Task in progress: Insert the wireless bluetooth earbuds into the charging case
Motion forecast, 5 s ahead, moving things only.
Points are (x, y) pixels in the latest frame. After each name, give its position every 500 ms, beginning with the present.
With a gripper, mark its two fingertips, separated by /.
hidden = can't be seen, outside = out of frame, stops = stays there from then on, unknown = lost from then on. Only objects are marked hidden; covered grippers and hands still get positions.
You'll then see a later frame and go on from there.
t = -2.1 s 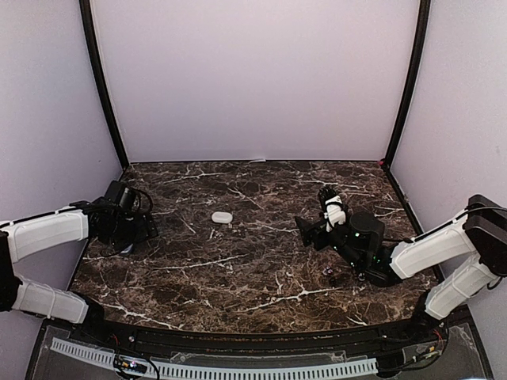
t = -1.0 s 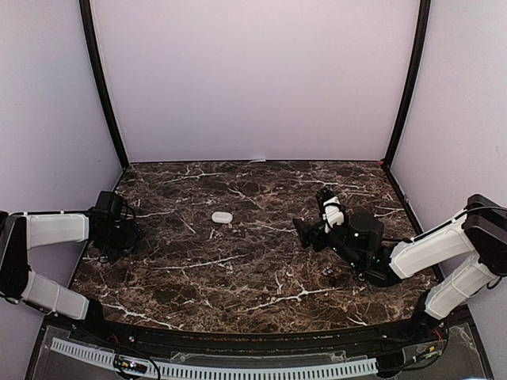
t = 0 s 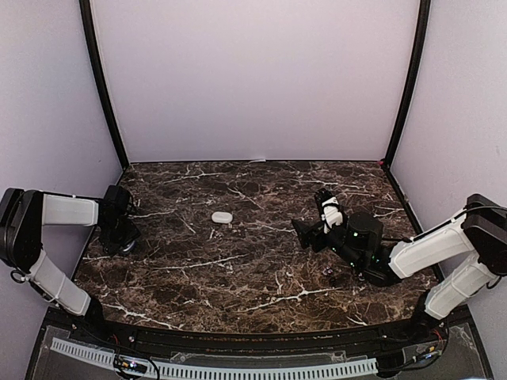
lavender charging case: (128, 247) (137, 246) hidden hidden (243, 268) stops
robot's left gripper: (116, 250)/(133, 237) (128, 248)/(145, 238) (200, 242)/(220, 244) (235, 250)/(256, 264) (225, 249)/(250, 263) (218, 246)/(240, 256) (221, 240)/(244, 250) (208, 253)/(229, 265) (206, 262)/(227, 276) (207, 249)/(228, 260) (238, 247)/(238, 247)

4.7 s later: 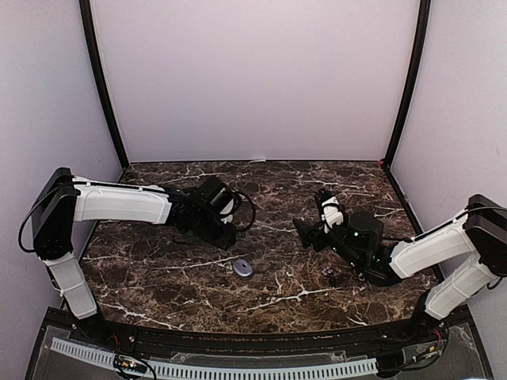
lavender charging case: (243, 268) (243, 268) (246, 273) (246, 274) (246, 274) (246, 274) (247, 275) stops
robot's left gripper: (224, 238)/(233, 243) (239, 251)/(239, 251) (237, 265)/(237, 266) (228, 280)/(229, 280) (228, 290)/(229, 291) (231, 269)/(232, 270) (245, 258)/(245, 258) (239, 272)/(239, 272) (236, 285)/(236, 285) (239, 287)/(240, 287) (235, 279)/(243, 284)

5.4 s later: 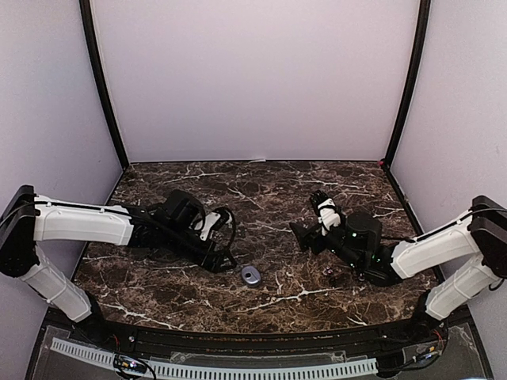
lavender charging case: (251, 275) (251, 275) (251, 275) hidden hidden hidden hidden hidden (265, 278) (264, 283) (265, 283)
robot's left gripper: (215, 256)/(235, 266) (191, 225)/(212, 228) (170, 221)/(191, 225) (168, 216)/(190, 221) (169, 217)/(190, 221) (171, 220)/(193, 225) (173, 222)/(195, 227) (185, 227)/(205, 234) (201, 235)/(215, 242) (204, 234)/(216, 241) (203, 229)/(214, 237)
robot's right gripper: (290, 224)/(315, 208) (255, 261)/(281, 244) (251, 278)/(278, 264) (247, 277)/(274, 265) (244, 281)/(267, 271) (244, 285)/(265, 275) (248, 283)/(262, 275) (254, 282)/(265, 272) (259, 273)/(270, 261) (257, 275)/(270, 259) (264, 287)/(282, 260)

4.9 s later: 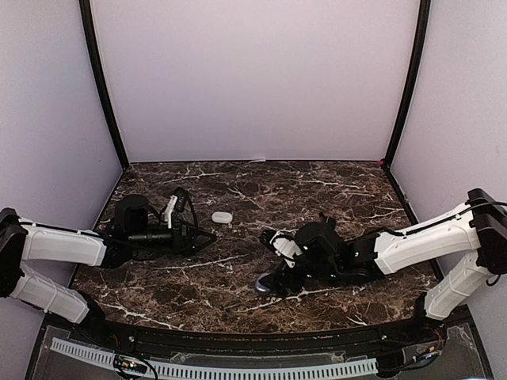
lavender charging case: (265, 283) (265, 283) (263, 280) (262, 277) (262, 273) (265, 265) (262, 254) hidden hidden hidden hidden
robot's left gripper: (203, 230)/(215, 238) (202, 229)/(214, 238) (201, 229)/(213, 237) (200, 229)/(213, 237) (200, 230)/(213, 238) (200, 230)/(213, 238) (209, 240)/(218, 247) (229, 252)/(234, 259) (232, 253)/(236, 258) stops
robot's right gripper: (260, 282)/(280, 255) (273, 293)/(286, 263) (271, 291)/(283, 262) (260, 287)/(270, 259) (262, 285)/(270, 265) (267, 279)/(272, 266) (263, 262)/(270, 248) (248, 261)/(256, 245) (240, 263)/(247, 246) (234, 264)/(243, 244) (249, 261)/(261, 234)

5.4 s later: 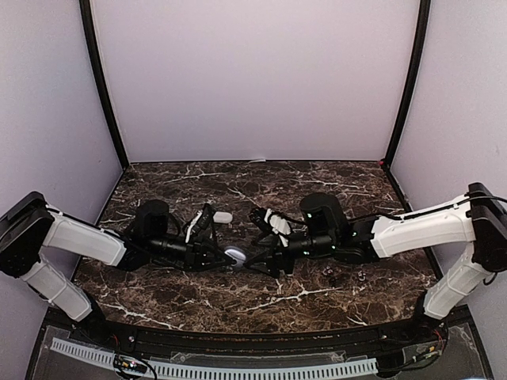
lavender charging case: (234, 256) (232, 257) (234, 258) (236, 257) (237, 254) (239, 250) (240, 247) (241, 244) stops
robot's left gripper: (231, 257)/(231, 261) (229, 259)/(228, 264) (229, 260)/(228, 265) (229, 262)/(228, 267) (228, 261)/(227, 267) (234, 250)/(233, 256) (237, 243)/(238, 250) stops
robot's right gripper: (245, 265)/(253, 244) (239, 262)/(245, 245) (251, 241)/(260, 228) (261, 236)/(271, 224) (275, 236)/(286, 225) (306, 238)/(320, 234) (337, 254)/(348, 256) (336, 270)/(343, 271) (340, 263)/(349, 264) (358, 263)/(366, 266) (364, 270)/(370, 272)

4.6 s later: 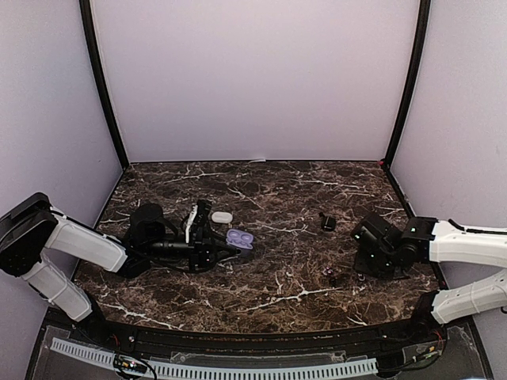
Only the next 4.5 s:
small shiny purple earbud: (361, 276) (361, 276) hidden hidden (345, 273) (341, 267) (338, 269) stops
robot's right gripper: (359, 264)/(367, 267) (365, 271)/(370, 273) (362, 276)/(370, 278) (359, 274)/(367, 277) (352, 273)/(356, 274) (337, 260)/(344, 262) (338, 259)/(344, 260) (330, 255)/(339, 253) (312, 234)/(320, 225) (307, 243)/(311, 229)

